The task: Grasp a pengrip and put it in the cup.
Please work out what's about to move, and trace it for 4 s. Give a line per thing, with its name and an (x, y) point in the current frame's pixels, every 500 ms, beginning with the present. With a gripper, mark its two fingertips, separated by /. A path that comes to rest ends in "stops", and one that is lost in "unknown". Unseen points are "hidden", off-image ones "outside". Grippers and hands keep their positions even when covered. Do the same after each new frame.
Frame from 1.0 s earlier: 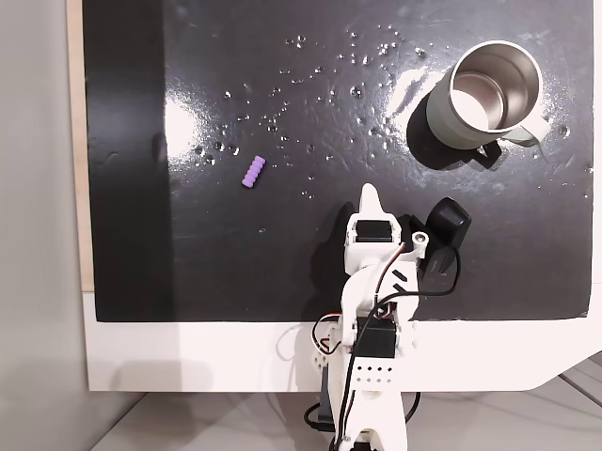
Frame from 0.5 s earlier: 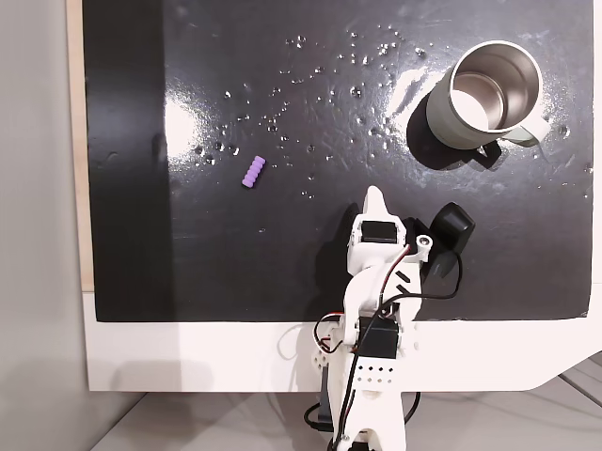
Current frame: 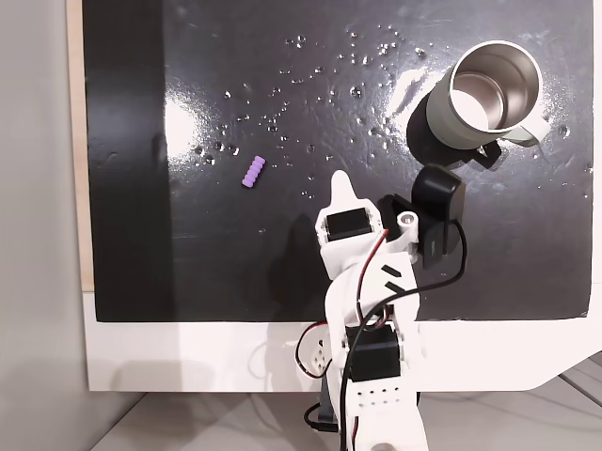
gripper: (343, 179)/(343, 179) (291, 158)/(291, 158) (259, 171)/(245, 154) (265, 181)/(250, 162) (266, 180)/(254, 166) (261, 177)/(261, 177) (303, 151)/(303, 151) (447, 130)/(447, 130) (520, 105)/(520, 105)

